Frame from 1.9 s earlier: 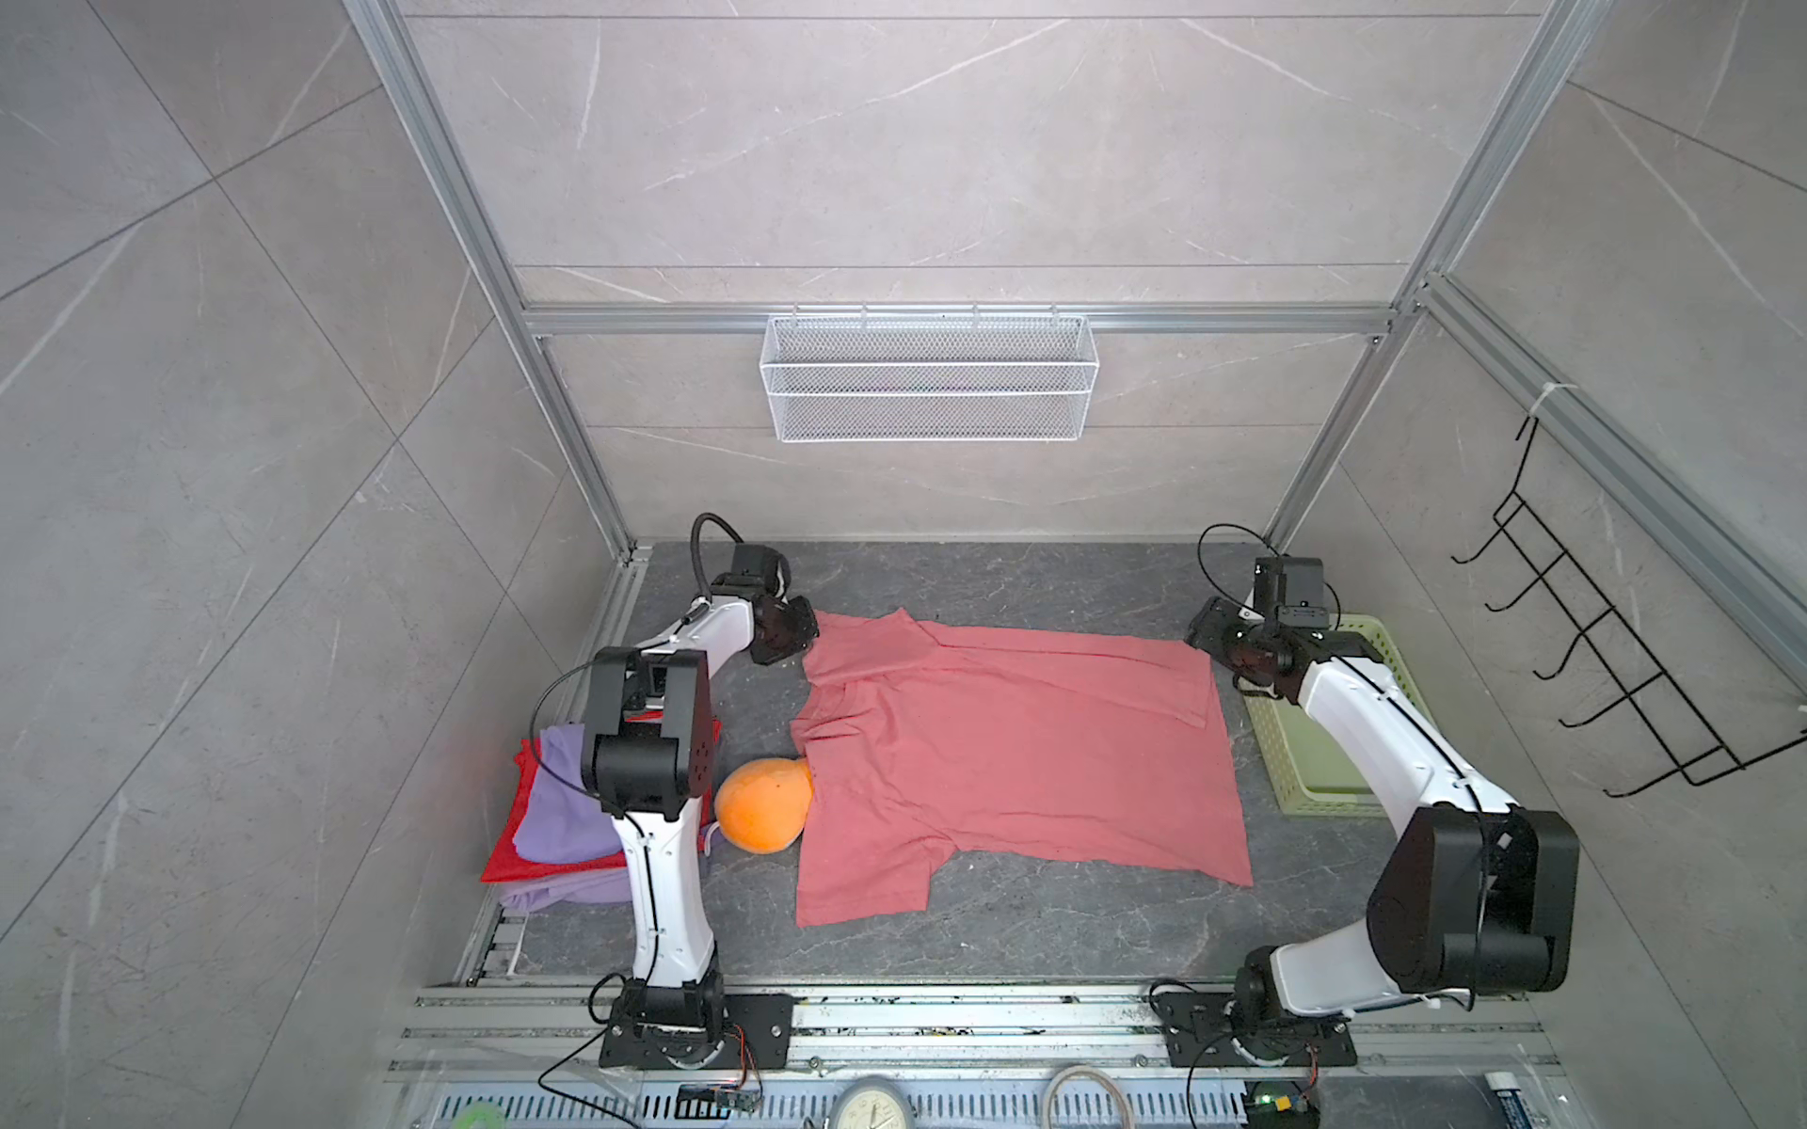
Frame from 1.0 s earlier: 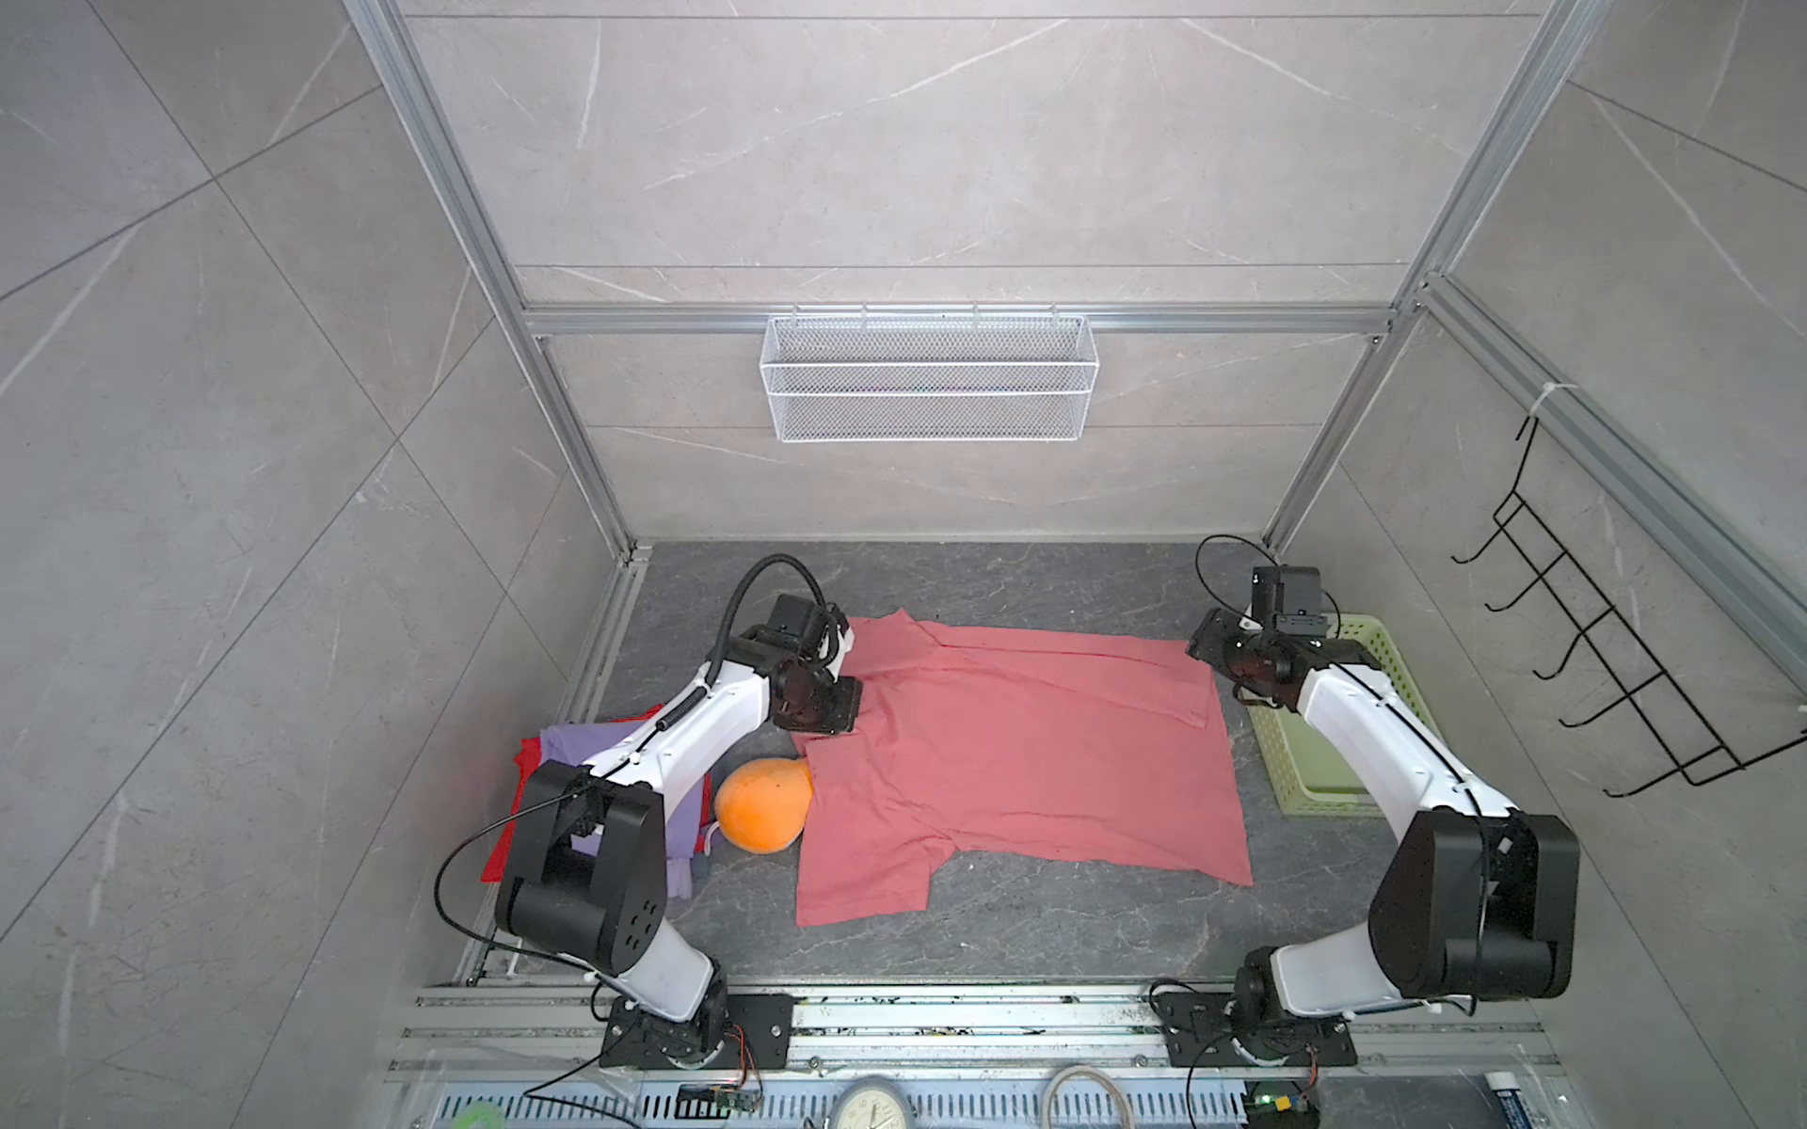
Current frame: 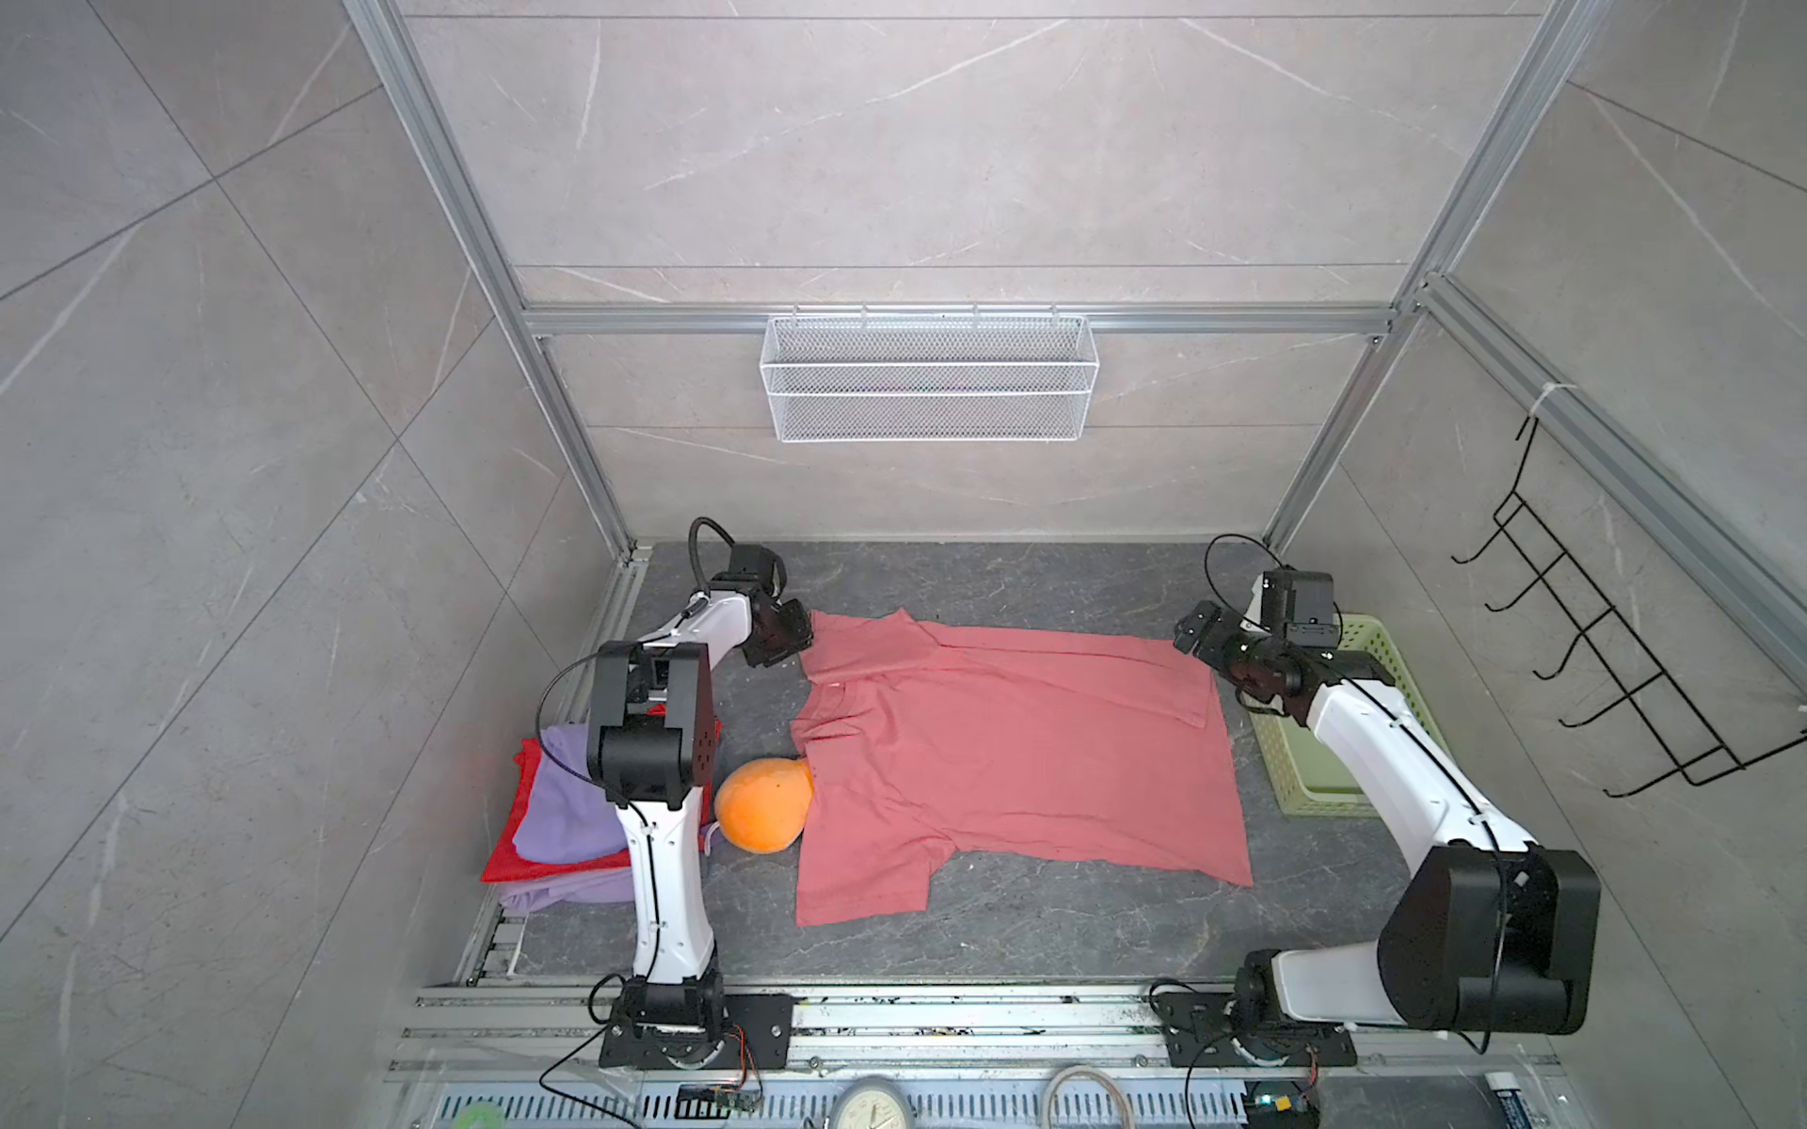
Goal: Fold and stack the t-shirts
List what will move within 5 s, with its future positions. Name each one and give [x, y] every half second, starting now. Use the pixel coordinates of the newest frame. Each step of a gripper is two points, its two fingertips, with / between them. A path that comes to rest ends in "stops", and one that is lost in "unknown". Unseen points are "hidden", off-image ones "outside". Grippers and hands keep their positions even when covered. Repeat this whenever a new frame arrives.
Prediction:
robot's left gripper: [789, 647]/[806, 639] [802, 645]/[805, 643] [804, 636]/[804, 636] [848, 643]/[848, 643] [810, 723]/[819, 724] [831, 623]/[863, 623] [872, 636]/[895, 634] [877, 652]/[897, 650] [892, 660]/[892, 660] [912, 686]/[913, 686] [889, 667]/[929, 674]

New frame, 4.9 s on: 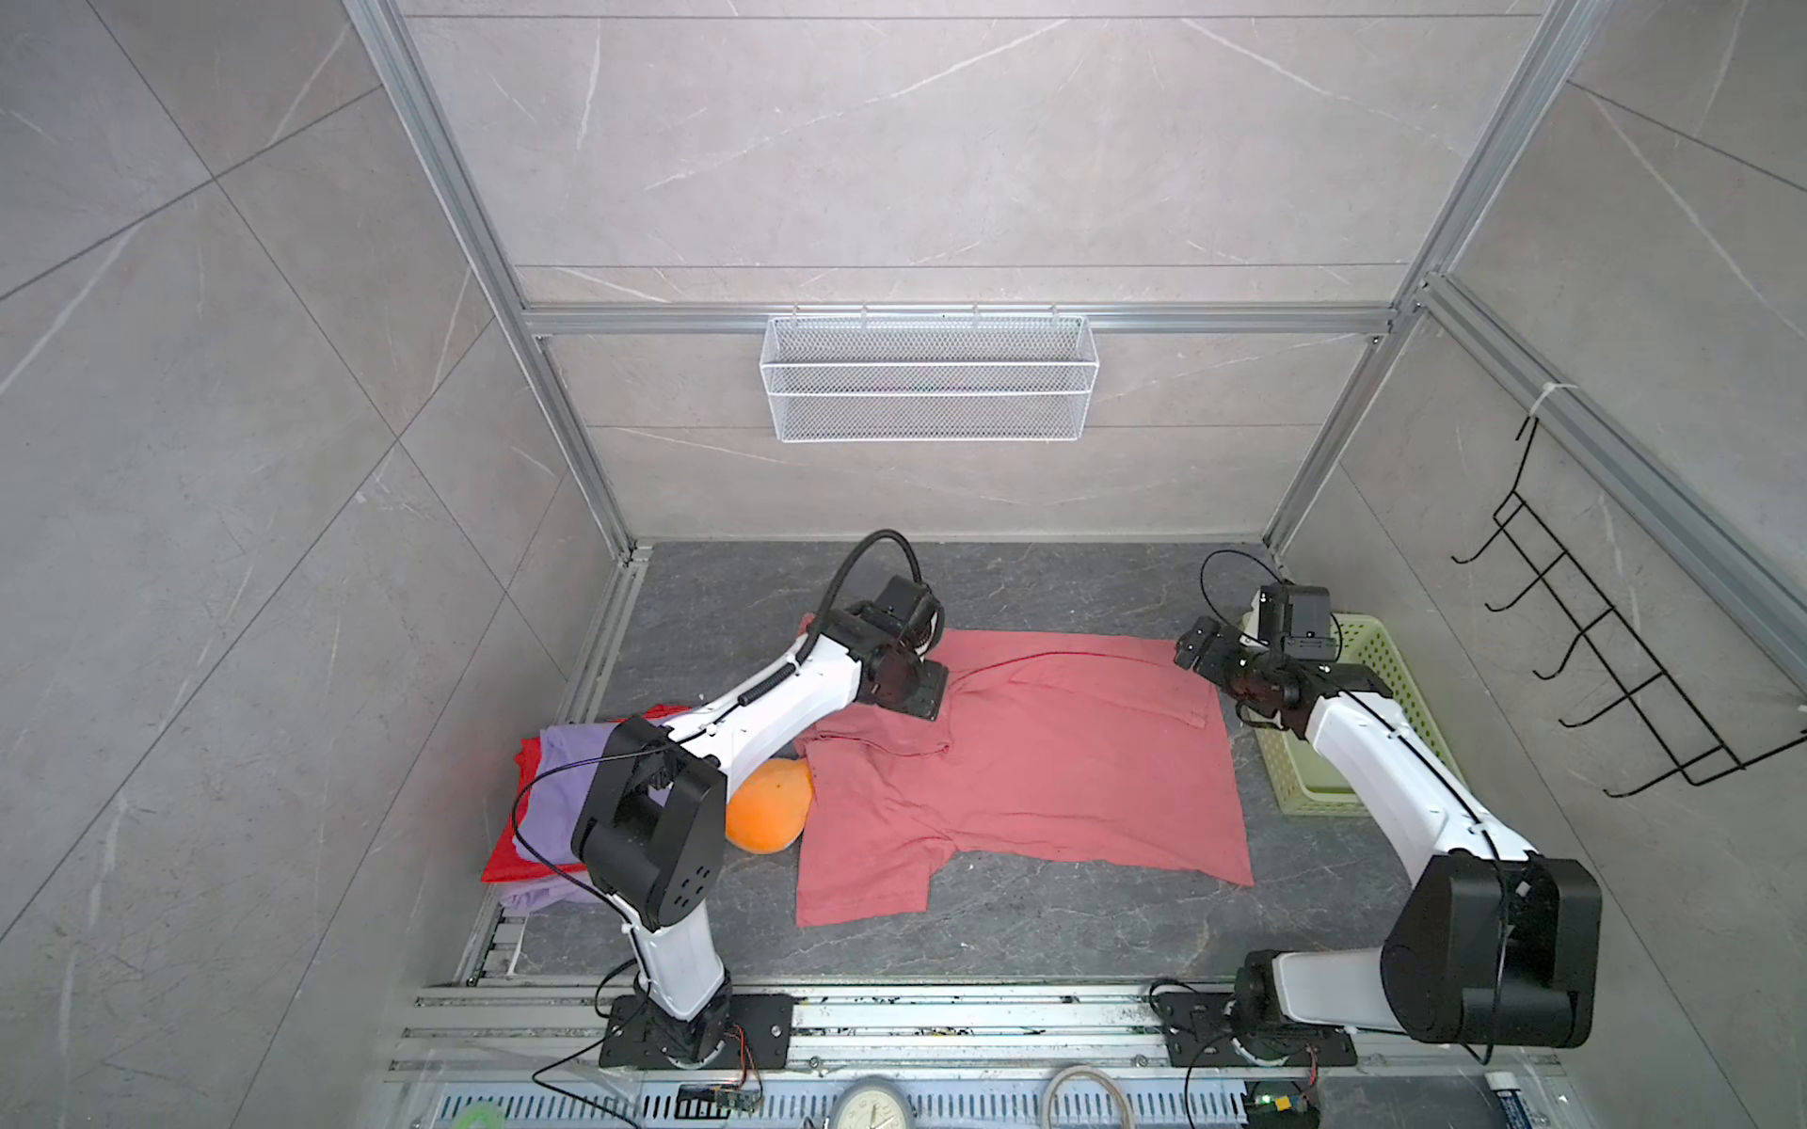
coral red t-shirt: [1005, 754] [1005, 754] [1005, 747] [1003, 725] [1000, 694] [997, 672] stops
robot's left gripper: [896, 686]/[935, 695] [857, 665]/[891, 658] [866, 686]/[898, 674] [872, 628]/[899, 612] [872, 601]/[898, 587] [846, 634]/[882, 622] [835, 754]/[871, 734] [818, 757]/[852, 734] [830, 784]/[868, 762] [839, 838]/[869, 820] [855, 826]/[860, 823]
robot's right gripper: [1180, 643]/[1236, 676] [1151, 667]/[1200, 700] [1105, 680]/[1150, 713] [1085, 621]/[1125, 653] [1089, 593]/[1128, 623] [1087, 610]/[1130, 638] [1084, 644]/[1128, 673] [1082, 652]/[1126, 680] [1143, 676]/[1196, 710] [1171, 731]/[1224, 774] [1179, 748]/[1208, 774]

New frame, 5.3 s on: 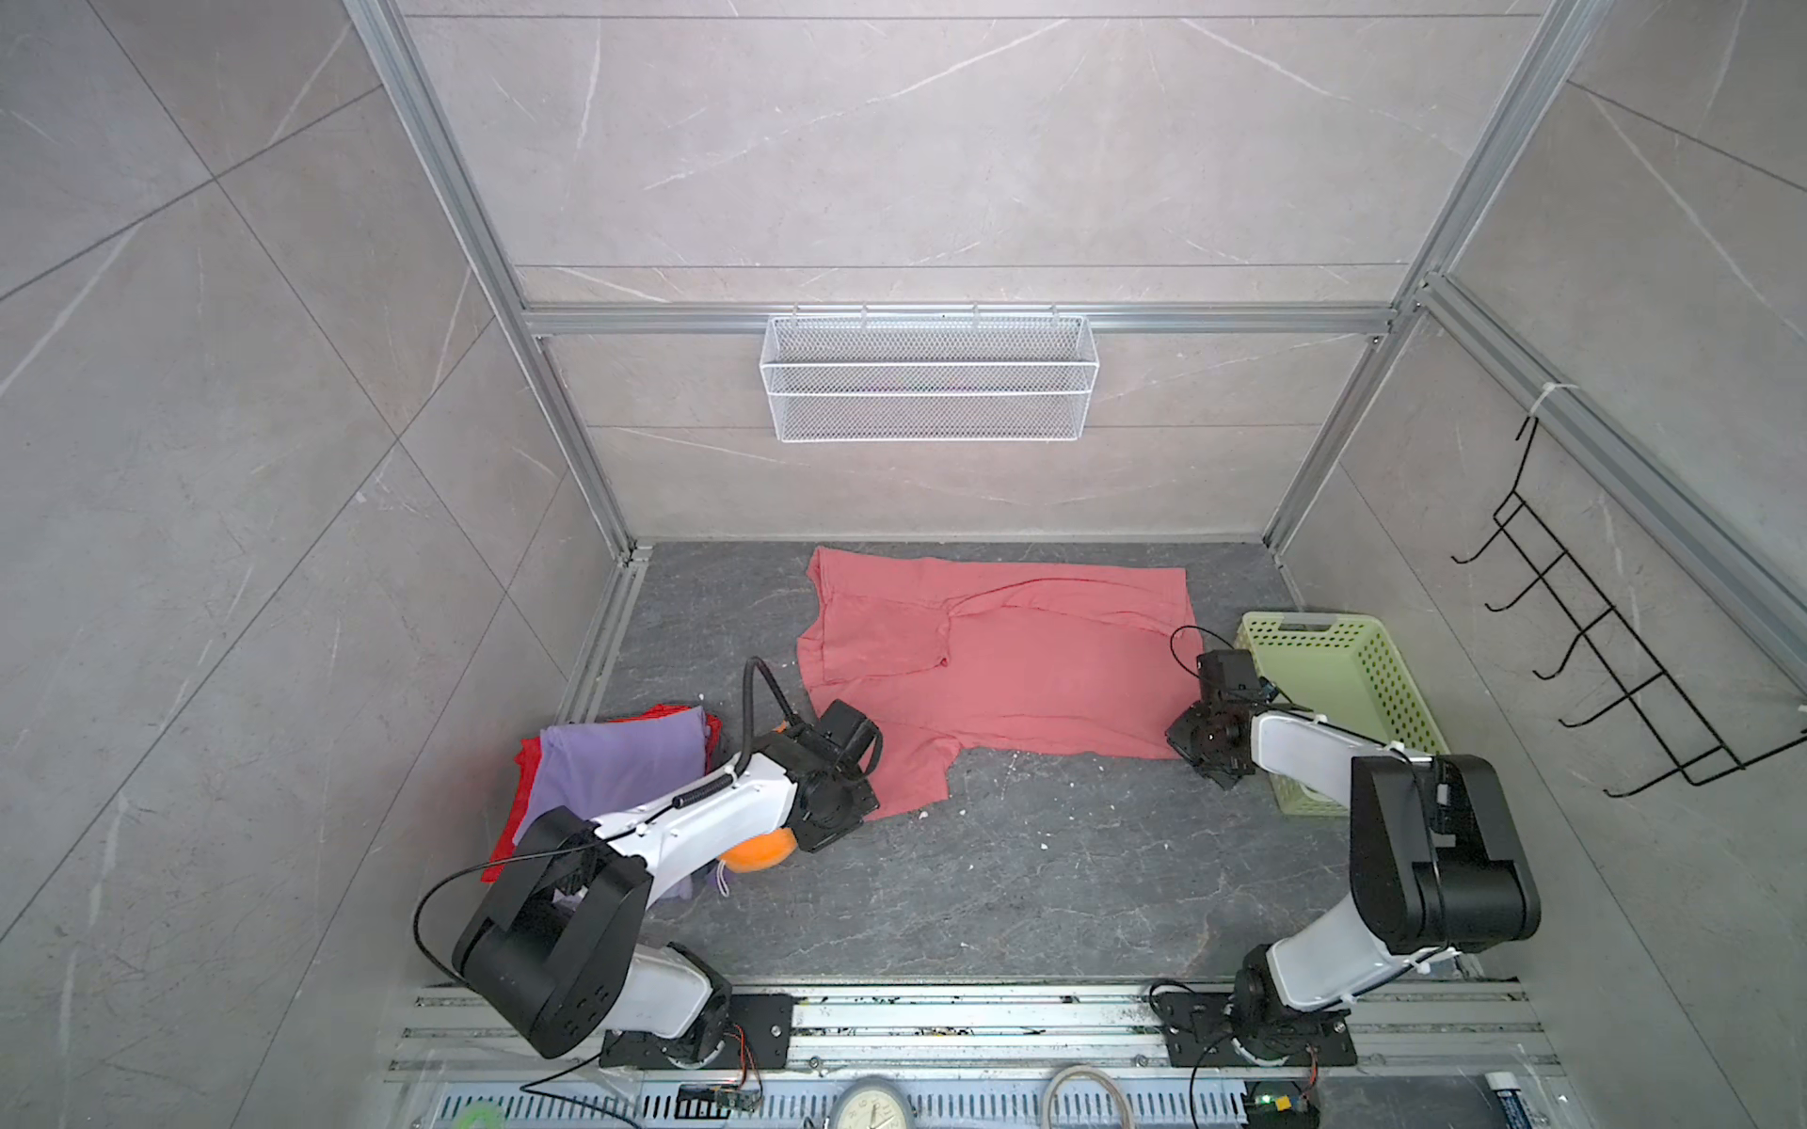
coral red t-shirt: [997, 669] [999, 655] [1000, 633] [1002, 627] [1002, 621] [1002, 623] [1002, 624] [1002, 624] [1002, 640] [996, 690] [988, 737]
robot's left gripper: [850, 815]/[851, 815] [861, 743]/[861, 743] [858, 592]/[858, 592] [862, 553]/[862, 553] [850, 538]/[860, 534] [843, 565]/[873, 555] [954, 613]/[984, 603] [886, 646]/[914, 631] [855, 632]/[880, 613] [867, 590]/[890, 573] [882, 590]/[912, 576]
robot's right gripper: [1189, 748]/[1197, 755] [1197, 725]/[1198, 727] [1185, 668]/[1186, 669] [1190, 656]/[1192, 657] [1177, 633]/[1193, 657] [1164, 597]/[1189, 629] [1102, 600]/[1131, 626] [1075, 562]/[1105, 581] [1071, 602]/[1101, 620] [1019, 726]/[1053, 741] [991, 742]/[1035, 751]

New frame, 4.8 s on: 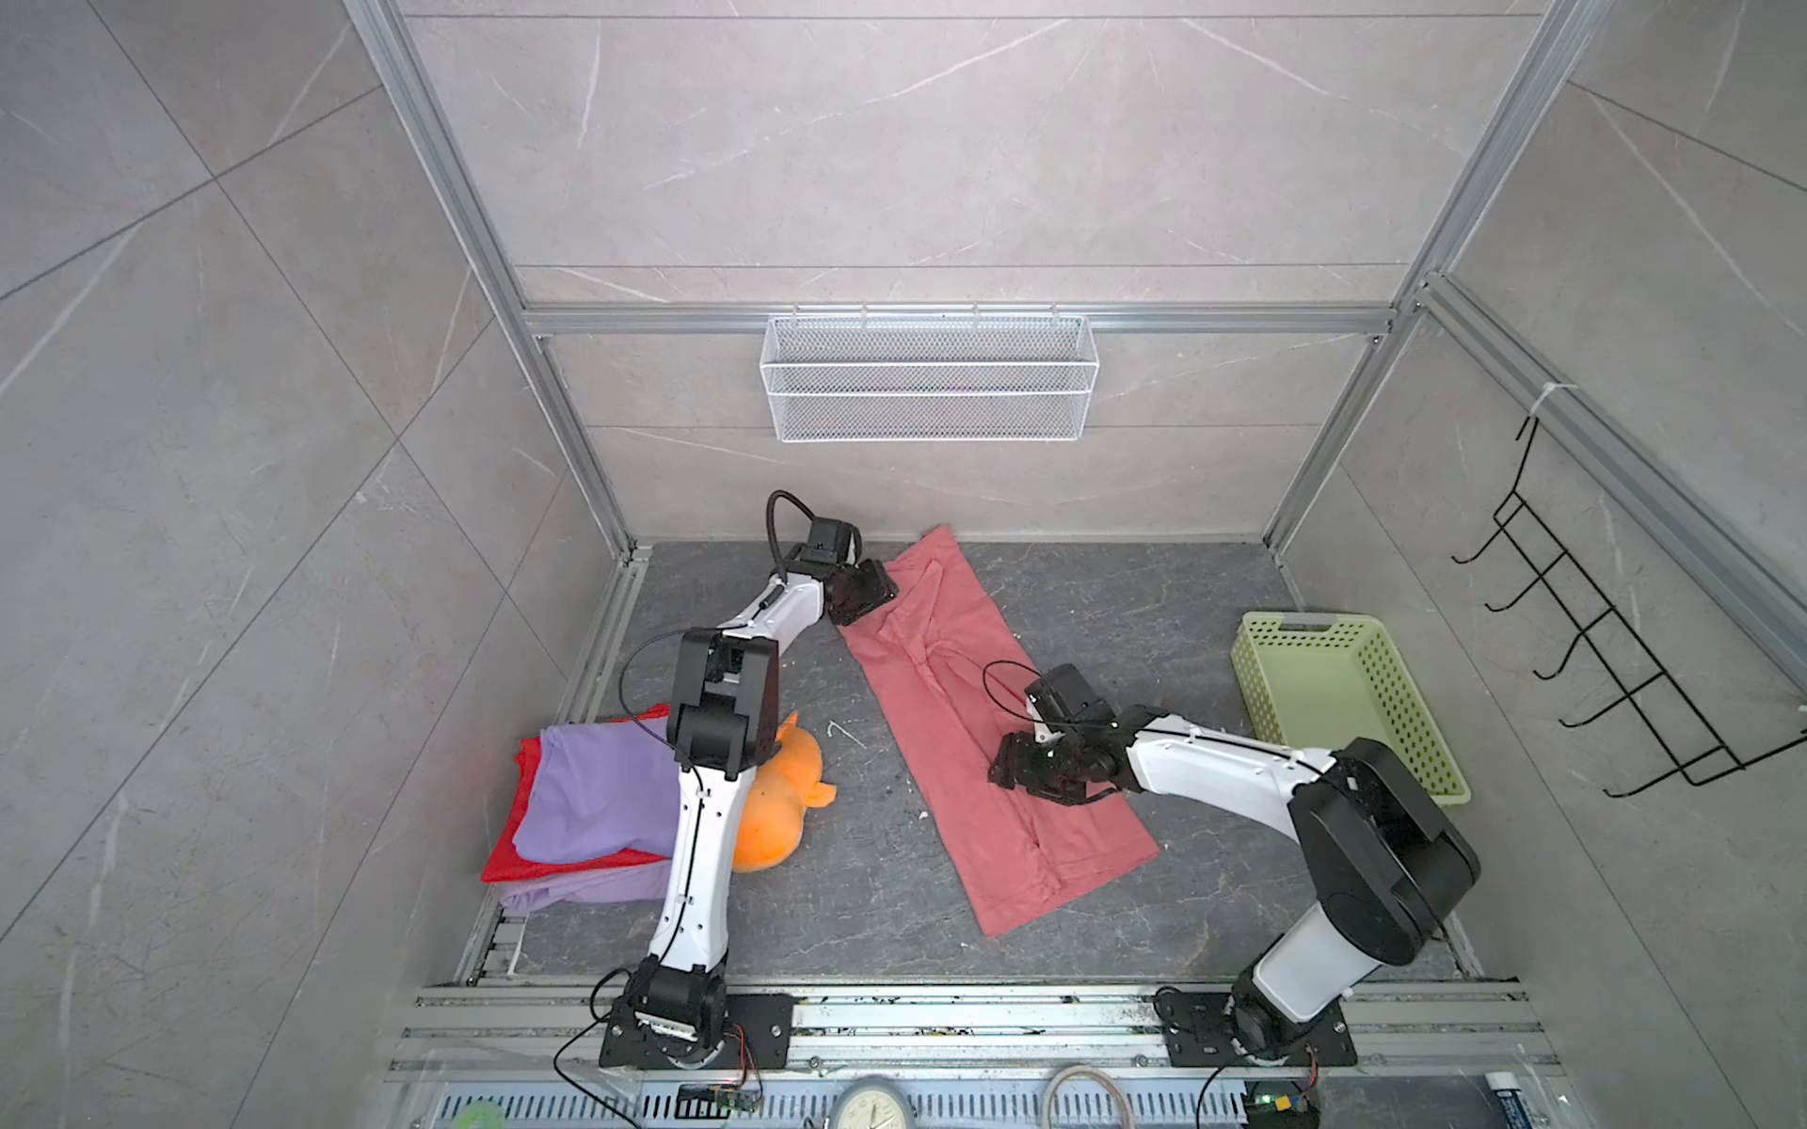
robot's left gripper: [872, 599]/[898, 584] [908, 608]/[943, 596] [910, 619]/[944, 608] [979, 610]/[1012, 604] [966, 610]/[1000, 602] [964, 609]/[997, 600] [919, 645]/[958, 636] [887, 889]/[924, 882] [885, 915]/[913, 906] [912, 906]/[913, 906] [937, 808]/[937, 808]
robot's right gripper: [990, 774]/[1029, 785] [992, 736]/[1038, 743] [994, 768]/[1038, 776] [962, 806]/[1008, 807] [986, 817]/[1035, 815] [995, 821]/[1045, 813] [1010, 777]/[1072, 778] [1062, 875]/[1120, 887] [1070, 910]/[1115, 925] [1082, 922]/[1087, 924] [1049, 821]/[1051, 821]

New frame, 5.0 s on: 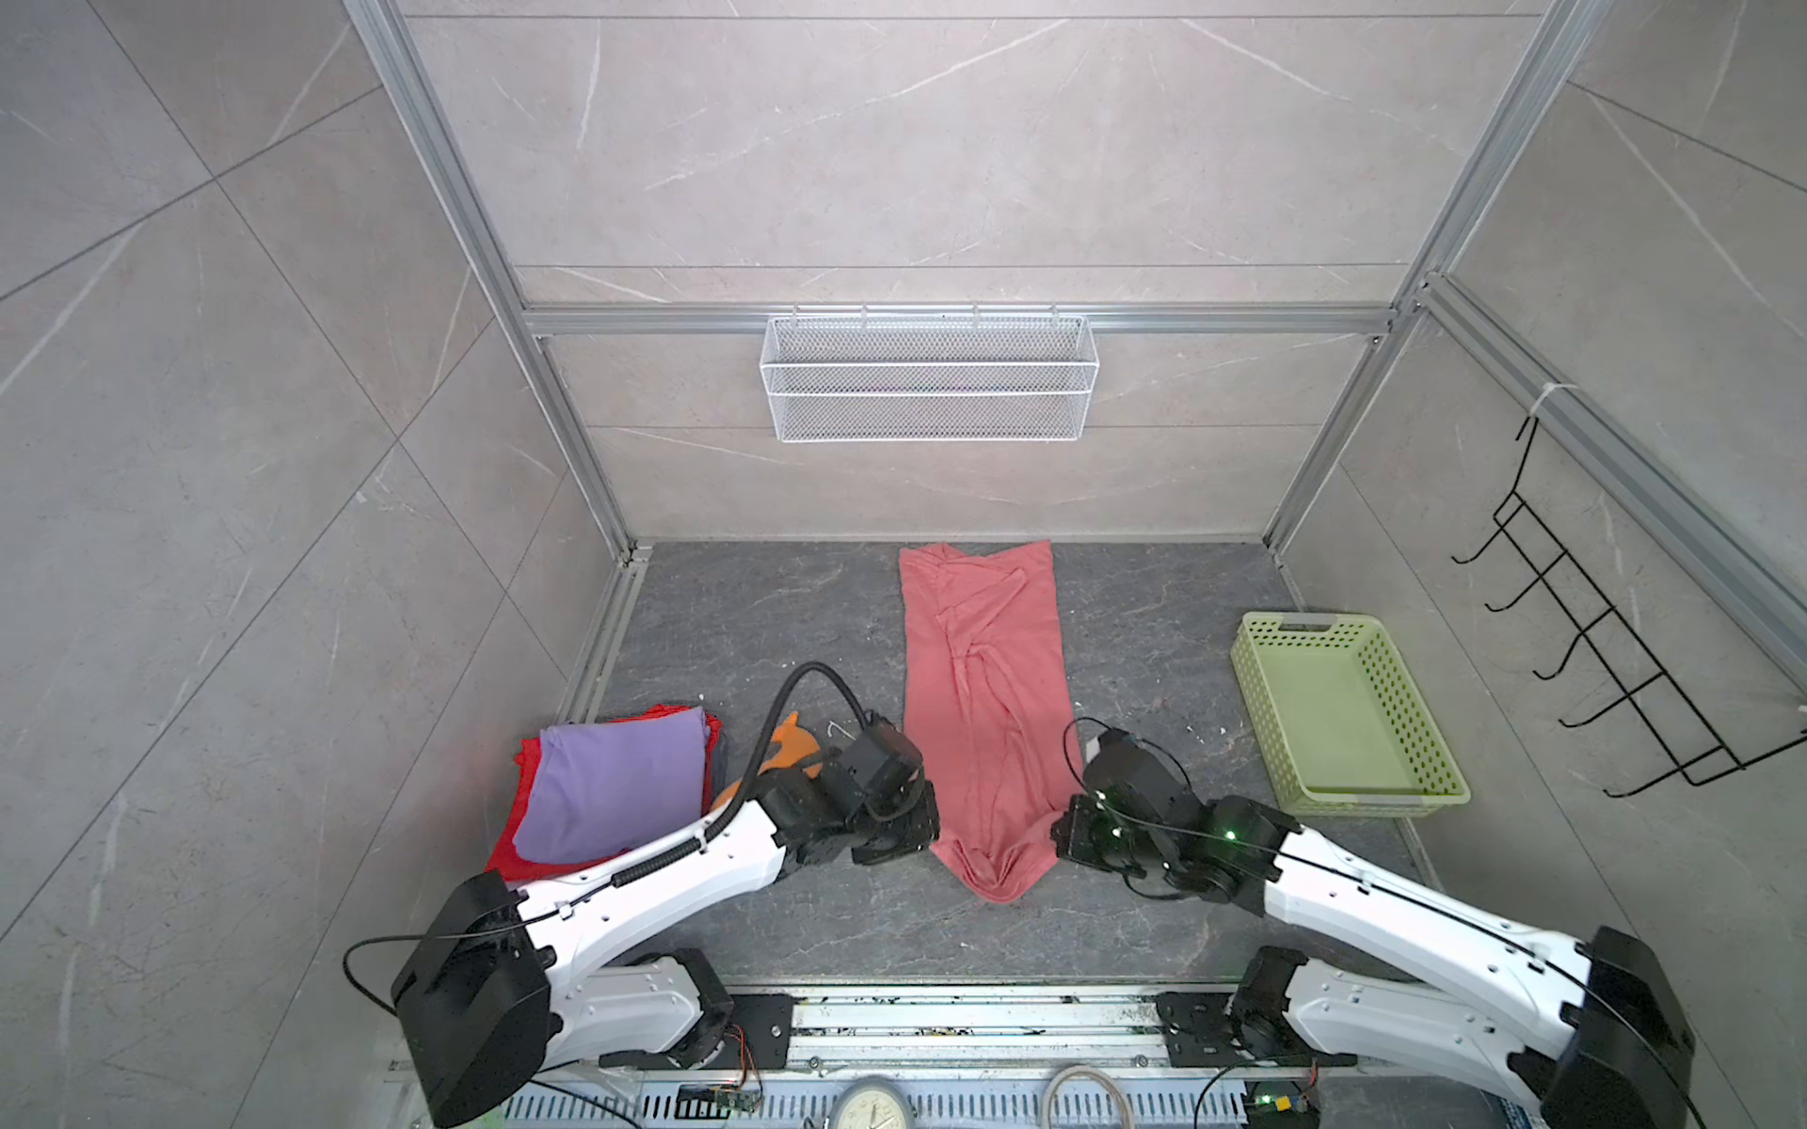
coral red t-shirt: [988, 717] [985, 675] [985, 659] [988, 654] [986, 652] [985, 652] [985, 652] [984, 672] [982, 699] [979, 722] [975, 715]
robot's left gripper: [937, 821]/[937, 821] [927, 678]/[927, 678] [916, 660]/[916, 660] [918, 644]/[919, 643] [864, 636]/[891, 619] [874, 730]/[907, 711] [897, 756]/[918, 741] [912, 747]/[912, 747] [924, 792]/[925, 792] [924, 753]/[924, 753] [910, 679]/[910, 679]
robot's right gripper: [1054, 831]/[1056, 831] [1022, 692]/[1024, 692] [1039, 662]/[1041, 663] [1039, 658]/[1046, 662] [1041, 625]/[1071, 644] [1068, 734]/[1103, 759] [1050, 750]/[1082, 777] [1060, 758]/[1063, 760] [1065, 772]/[1066, 773] [1057, 751]/[1058, 751] [1014, 677]/[1016, 677]

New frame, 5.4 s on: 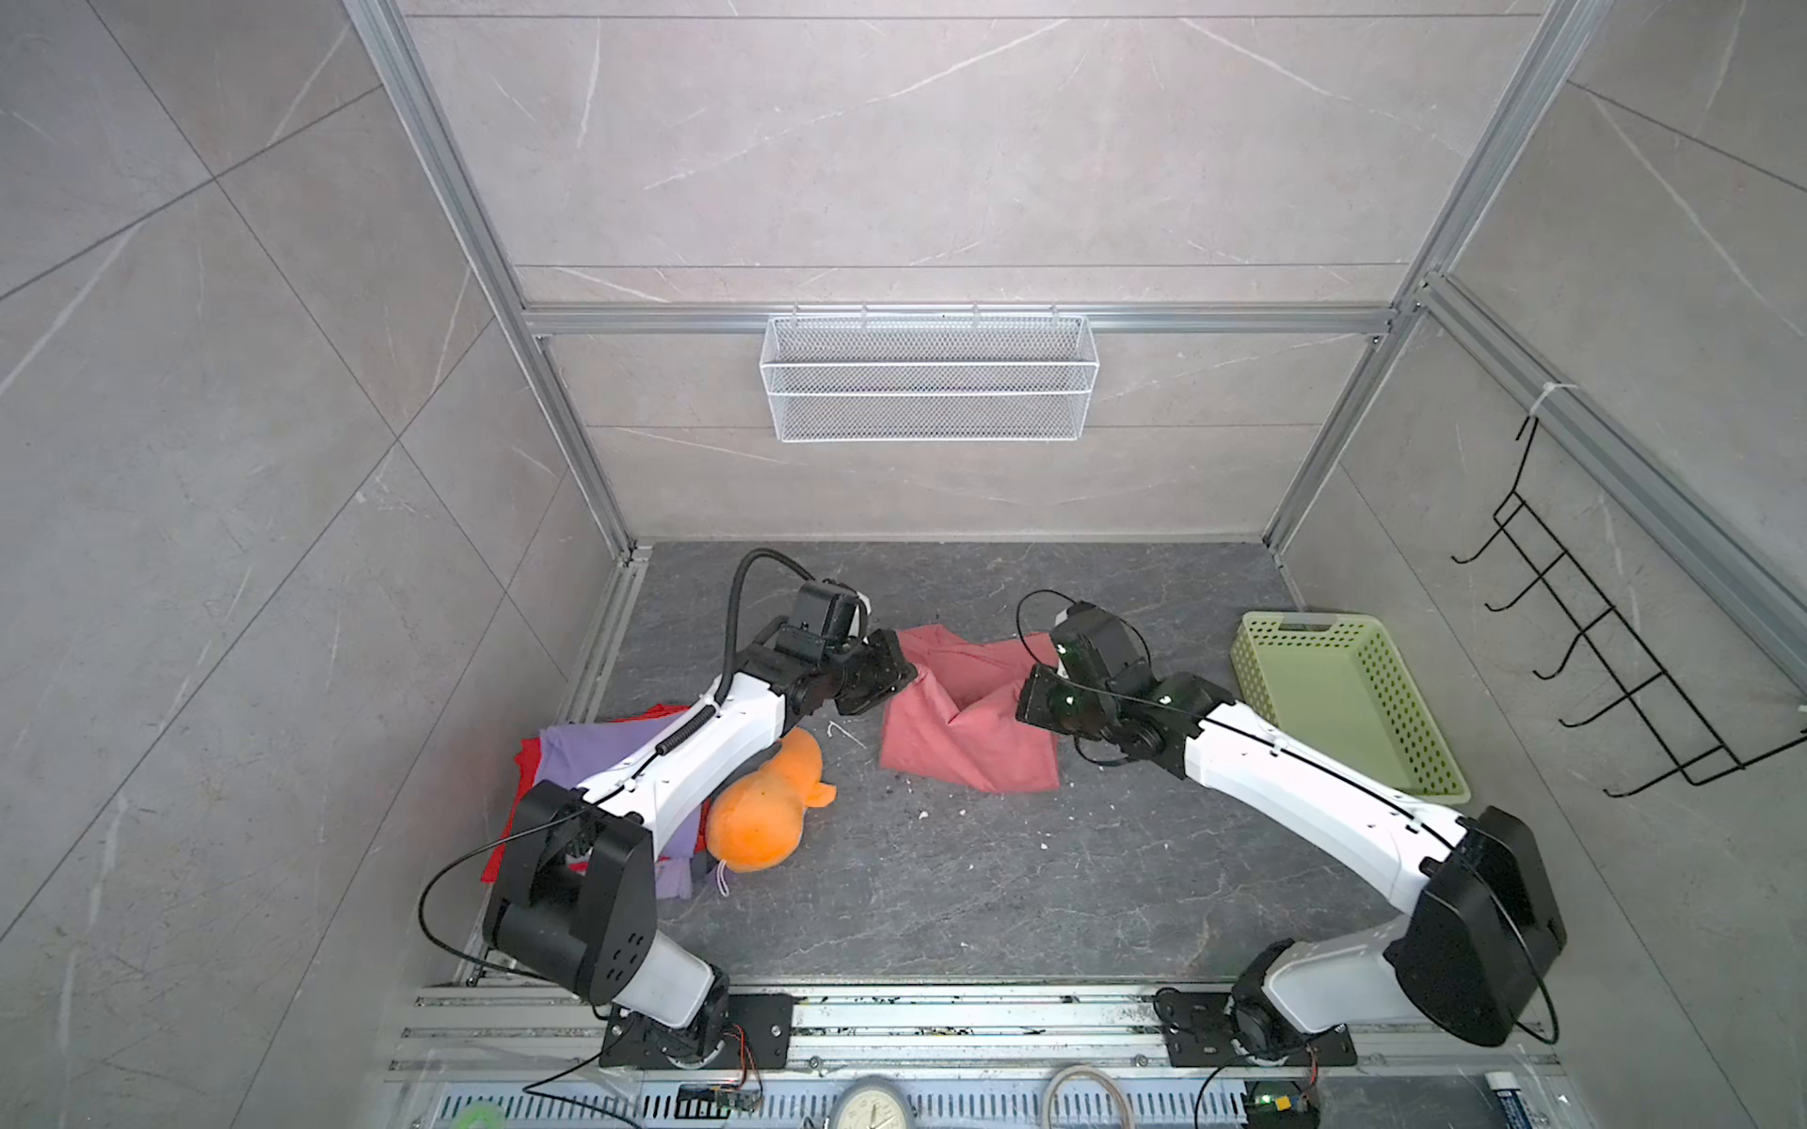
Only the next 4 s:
coral red t-shirt: [971, 708] [974, 723] [968, 703] [966, 684] [968, 669] stops
robot's left gripper: [912, 670]/[912, 670] [919, 726]/[919, 726] [917, 633]/[917, 633] [913, 618]/[913, 618] [919, 591]/[919, 591] [902, 585]/[920, 567] [873, 595]/[896, 581] [892, 632]/[910, 624] [917, 698]/[918, 697]
robot's right gripper: [1023, 695]/[1025, 696] [1031, 764]/[1033, 764] [1023, 681]/[1025, 682] [1032, 651]/[1033, 652] [1049, 641]/[1050, 643] [1067, 624]/[1081, 642] [1024, 630]/[1049, 645] [1010, 669]/[1039, 680] [1011, 689]/[1041, 695]

